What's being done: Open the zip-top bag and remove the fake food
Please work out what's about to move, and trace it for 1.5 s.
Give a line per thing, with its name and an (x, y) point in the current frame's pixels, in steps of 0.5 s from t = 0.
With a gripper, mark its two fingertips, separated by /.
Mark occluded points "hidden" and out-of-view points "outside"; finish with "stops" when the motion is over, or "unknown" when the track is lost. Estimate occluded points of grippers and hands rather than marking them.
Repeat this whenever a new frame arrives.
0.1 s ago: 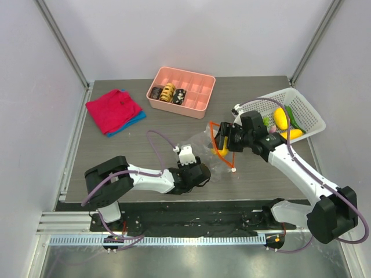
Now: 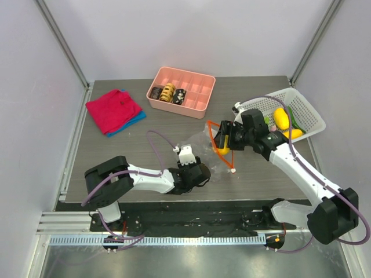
clear zip-top bag with orange zipper: (209, 150) (206, 154) (203, 158) (201, 160)
yellow fake fruit: (223, 147) (243, 141) (263, 135) (276, 132)
robot's left gripper: (193, 172)/(201, 171) (186, 178)/(197, 176) (174, 169)/(190, 170) (166, 164)/(182, 168)
robot's right gripper: (212, 145)/(224, 146) (246, 118)/(262, 122) (260, 111)/(276, 117) (251, 115)/(271, 119)

